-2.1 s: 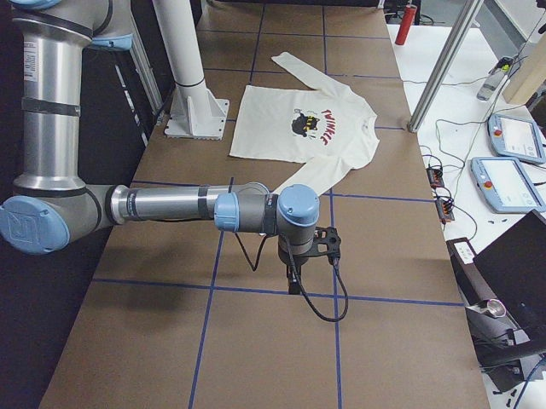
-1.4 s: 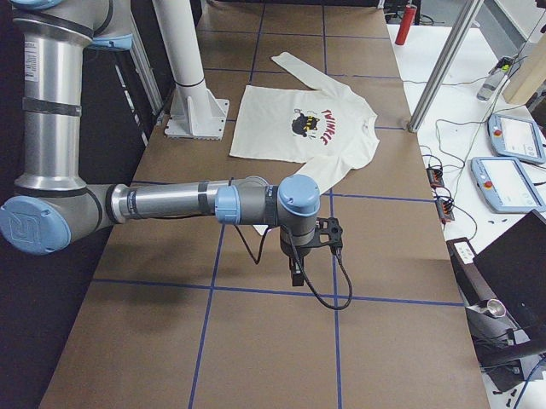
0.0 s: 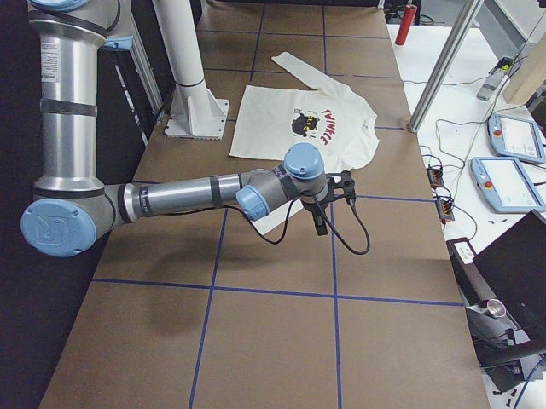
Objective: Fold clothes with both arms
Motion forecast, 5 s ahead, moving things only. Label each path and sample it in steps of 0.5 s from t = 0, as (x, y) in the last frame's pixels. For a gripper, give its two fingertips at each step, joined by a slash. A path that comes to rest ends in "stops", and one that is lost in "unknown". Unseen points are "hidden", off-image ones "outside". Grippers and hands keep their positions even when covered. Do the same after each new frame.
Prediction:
robot's right gripper: (318, 204)/(323, 231) (293, 203)/(293, 224) (271, 215)/(270, 230) (263, 225)/(262, 238) (264, 226)/(263, 237) (265, 226)/(264, 237) (264, 226)/(263, 236) (264, 227)/(264, 227) (273, 207)/(273, 208) (306, 157)/(306, 158) (331, 100)/(331, 100)

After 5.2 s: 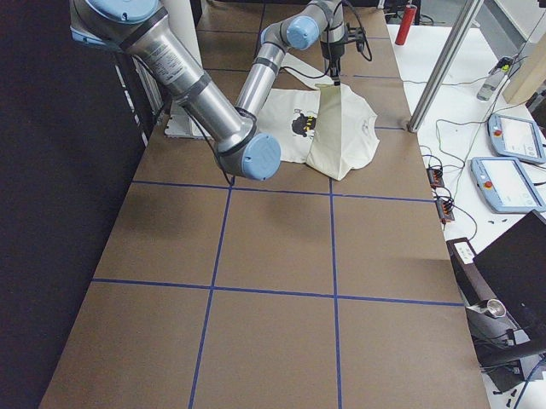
robot's left gripper: outside outside outside outside outside outside outside/(321, 4) (309, 15)/(299, 22) (297, 38)/(286, 45) (286, 52)/(275, 58) (283, 54)/(272, 60)
robot's right gripper: (337, 85)/(337, 85) (340, 63)/(340, 63) (332, 75)/(332, 75) (330, 74)/(330, 76) (338, 60)/(336, 71) (350, 56)/(349, 69) (360, 77)/(363, 92) (363, 116)/(372, 133) (353, 143)/(362, 162) (346, 152)/(354, 172) (342, 153)/(350, 174)

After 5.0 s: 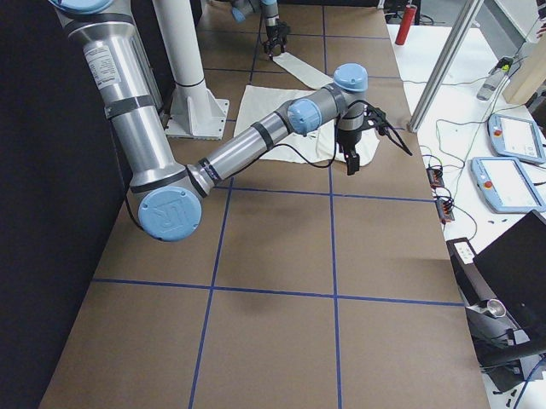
robot's left gripper: (283, 54)/(272, 60) (282, 55)/(273, 61) (281, 56)/(272, 61) (279, 59)/(277, 60) (285, 54)/(285, 54) (318, 40)/(318, 41) (344, 35)/(344, 35) (355, 62)/(355, 62) (340, 104)/(339, 104) (334, 115)/(333, 117) (331, 109)/(323, 118)
robot's right gripper: (342, 153)/(350, 174) (341, 155)/(349, 176) (341, 156)/(349, 177) (341, 156)/(349, 176) (340, 158)/(348, 178) (338, 164)/(346, 185) stops

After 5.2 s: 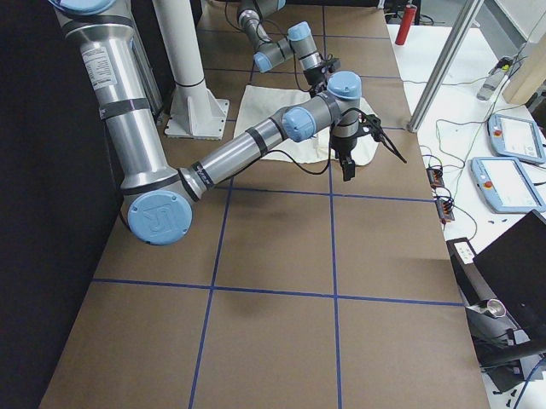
robot's left gripper: (332, 105)/(324, 114) (346, 77)/(337, 85) (361, 47)/(351, 56) (363, 32)/(353, 41) stops
robot's right gripper: (338, 158)/(347, 179) (335, 134)/(342, 153) (328, 122)/(336, 136) (326, 121)/(334, 129) (321, 124)/(329, 128) (321, 131)/(328, 134) (320, 136)/(326, 138) (322, 135)/(325, 136) (326, 134)/(326, 134) (332, 141)/(332, 141) (333, 149)/(333, 149)

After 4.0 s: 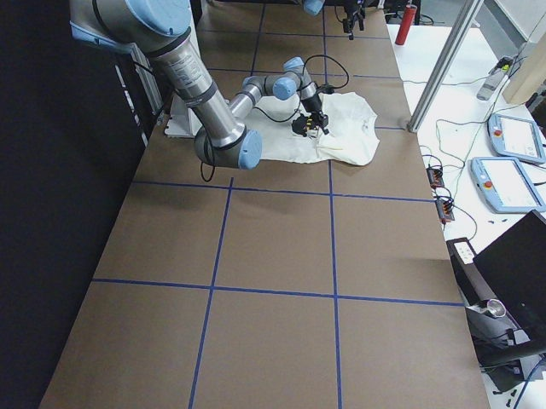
robot's left gripper: (362, 31)/(352, 40) (362, 31)/(352, 40) (362, 31)/(352, 40) (362, 31)/(352, 40) (356, 31)/(348, 40) (331, 34)/(324, 41) (300, 49)/(295, 55) (270, 65)/(267, 72) (251, 79)/(251, 83) (250, 82)/(251, 86) (250, 84)/(251, 88)
robot's right gripper: (327, 134)/(327, 134) (332, 142)/(332, 142) (333, 150)/(333, 150) (333, 152)/(337, 154) (327, 126)/(332, 138) (309, 112)/(308, 128) (281, 121)/(277, 139) (258, 123)/(251, 140) (255, 120)/(247, 137) stops

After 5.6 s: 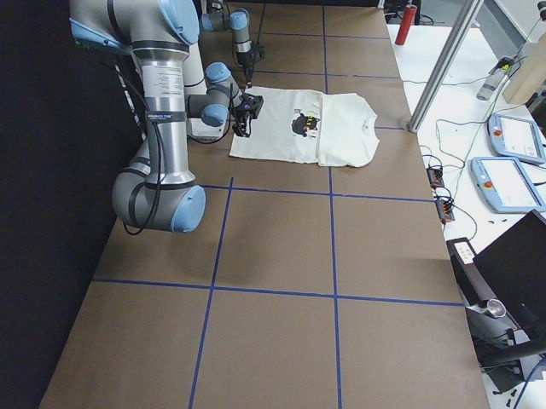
white long-sleeve printed shirt: (304, 126) (304, 126) (304, 126) (304, 126) (304, 126) (304, 126) (304, 126) (304, 126) (304, 126) (300, 123) (295, 118)
robot's left gripper: (250, 84)/(251, 88) (249, 85)/(250, 89) (248, 87)/(248, 89) (248, 88)/(248, 88) (247, 88)/(247, 88) (247, 88)/(247, 88) (247, 88)/(247, 88) (247, 88)/(247, 88) (247, 88)/(247, 88) (247, 88)/(247, 88) (241, 76)/(241, 76)
robot's right gripper: (256, 119)/(248, 137) (256, 120)/(248, 137) (256, 120)/(248, 137) (254, 121)/(247, 138) (243, 136)/(236, 149) (239, 145)/(233, 157) (237, 147)/(231, 159) (236, 148)/(231, 159) (235, 150)/(231, 160) (234, 152)/(234, 153) (236, 137)/(236, 138)

